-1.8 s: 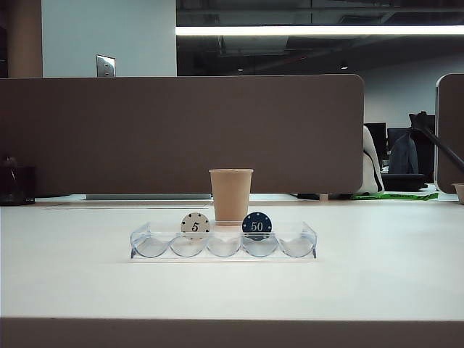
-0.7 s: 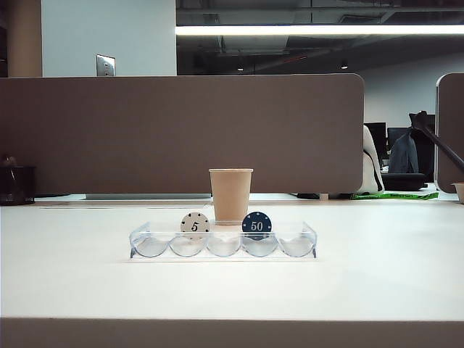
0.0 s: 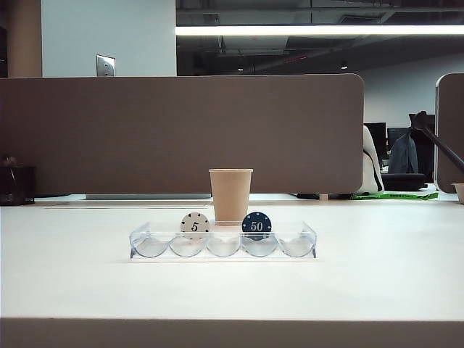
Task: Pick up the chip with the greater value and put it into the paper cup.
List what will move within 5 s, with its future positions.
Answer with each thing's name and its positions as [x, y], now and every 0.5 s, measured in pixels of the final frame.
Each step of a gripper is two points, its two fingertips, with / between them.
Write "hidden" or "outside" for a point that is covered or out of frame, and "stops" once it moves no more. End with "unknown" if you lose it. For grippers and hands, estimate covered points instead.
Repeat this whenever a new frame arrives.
robot's left gripper: outside [30, 46]/[30, 46] [86, 62]/[86, 62] [89, 60]/[89, 60] [100, 85]/[100, 85] [103, 98]/[103, 98] stops
robot's right gripper: outside [417, 7]/[419, 7] [325, 68]/[326, 67] [299, 120]/[301, 120] [279, 102]/[279, 102] [287, 172]/[287, 172] [281, 188]/[280, 187] [281, 188]/[279, 188] [283, 181]/[282, 182] [272, 174]/[270, 176] [261, 170]/[260, 170]

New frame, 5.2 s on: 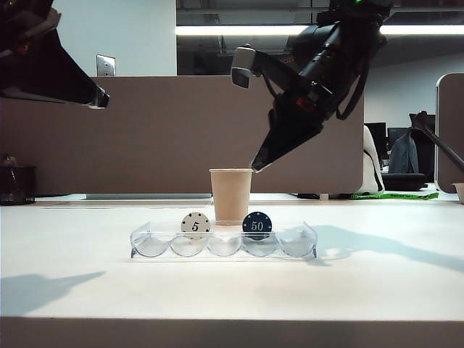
robot's right gripper: [254, 168]/[253, 169] [252, 169]/[251, 171] [249, 180]/[248, 181] [247, 187]/[246, 187] [247, 187]/[246, 187] [251, 200]/[250, 199] [250, 200]/[250, 199] [247, 198]/[246, 196] [252, 216]/[251, 214] stops

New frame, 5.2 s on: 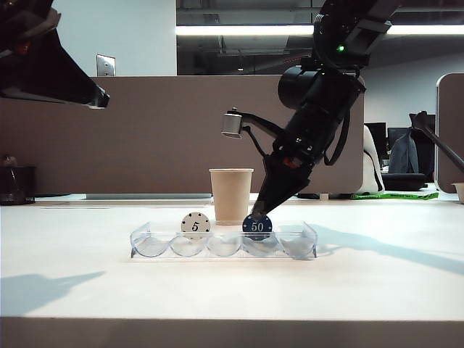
dark blue 50 poker chip: [257, 227] [257, 221] [257, 214] [242, 157] [222, 109] [225, 122] [229, 137] [232, 149] hidden hidden hidden
robot's left gripper: [103, 98]/[103, 98] [102, 102]/[102, 102] [102, 102]/[102, 102] [102, 102]/[102, 102] [102, 102]/[102, 102] [102, 102]/[102, 102] [104, 96]/[104, 96] [111, 30]/[111, 30] [111, 43]/[111, 43] [102, 108]/[102, 108] [18, 55]/[18, 55]
robot's right gripper: [254, 218]/[254, 216] [254, 218]/[254, 217] [254, 211]/[254, 211] [243, 152]/[243, 152] [223, 99]/[224, 99] [229, 126]/[230, 126] [230, 138]/[231, 138] [233, 140]/[234, 140] [238, 137]/[239, 136] [273, 63]/[274, 63] [372, 12]/[373, 12]

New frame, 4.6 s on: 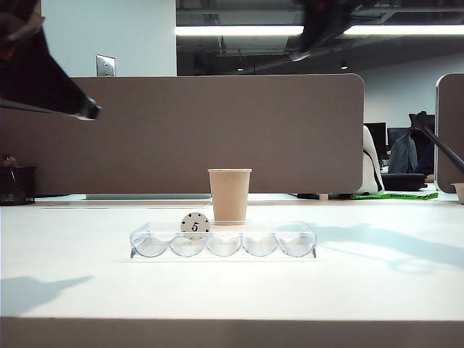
robot's left gripper: [95, 110]/[95, 110] outside outside outside outside outside [5, 91]/[5, 91] [6, 96]/[6, 96] outside outside outside
robot's right gripper: [295, 55]/[296, 55] [396, 10]/[398, 10] outside outside outside outside outside outside outside outside outside

